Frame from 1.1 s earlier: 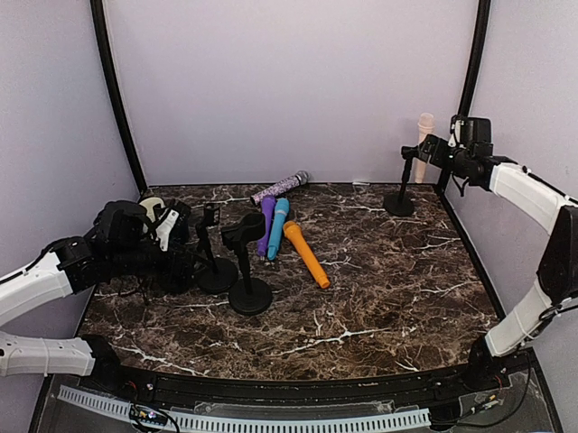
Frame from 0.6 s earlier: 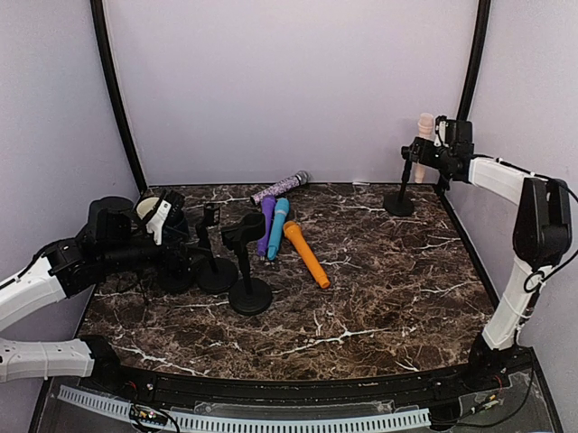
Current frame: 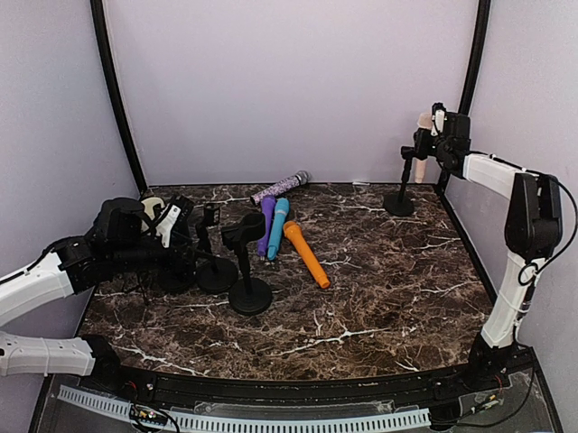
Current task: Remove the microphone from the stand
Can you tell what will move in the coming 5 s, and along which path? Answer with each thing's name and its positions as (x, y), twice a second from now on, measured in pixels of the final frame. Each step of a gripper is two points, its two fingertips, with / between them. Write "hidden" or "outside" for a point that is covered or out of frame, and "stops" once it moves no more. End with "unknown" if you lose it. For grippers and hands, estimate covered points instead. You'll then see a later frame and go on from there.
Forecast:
pale pink microphone: (423, 147) (420, 148) (426, 151) (415, 165) (381, 195) (349, 219) (322, 234) (315, 239) (314, 240) (313, 239) (321, 233)
black microphone stand: (403, 186) (400, 186) (403, 192) (382, 214) (350, 256) (322, 286) (302, 301) (296, 306) stops
left gripper: (210, 255)/(201, 272) (210, 256)/(201, 272) (208, 254)/(200, 271) (220, 234)/(214, 244) (258, 227)/(259, 246) (276, 240)/(286, 256) (290, 258)/(296, 269) (294, 271)/(293, 285) (294, 271)/(293, 284) (297, 266)/(295, 278) (299, 264)/(297, 275)
right gripper: (415, 141)/(422, 135) (417, 140)/(423, 134) (423, 142)/(430, 136) (414, 154)/(420, 149) (378, 182)/(385, 177) (344, 207)/(353, 201) (315, 226)/(325, 220) (307, 232)/(317, 226) (305, 233)/(315, 226) (304, 232)/(315, 226) (313, 224)/(323, 219)

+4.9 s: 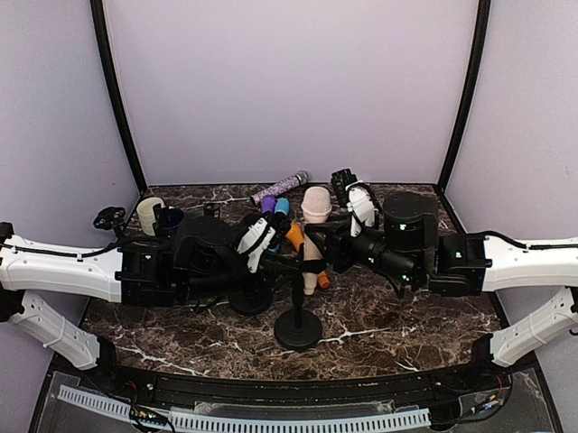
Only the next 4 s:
pale pink microphone: (313, 237) (347, 219) (355, 224) (339, 231) (330, 236) (319, 245) (321, 245) stops
left gripper: (299, 263)/(297, 275) (297, 265)/(296, 276) (282, 267)/(279, 279) (236, 269)/(227, 286) (215, 289)/(206, 303) (213, 296)/(204, 309) (192, 286)/(186, 299) (168, 270)/(165, 284) (153, 252)/(151, 269)
right gripper: (305, 229)/(315, 224) (340, 207)/(350, 202) (347, 208)/(358, 201) (330, 213)/(339, 206) (319, 221)/(326, 212) (313, 223)/(317, 209) (349, 221)/(352, 209) (412, 230)/(415, 217) (446, 240)/(451, 225)

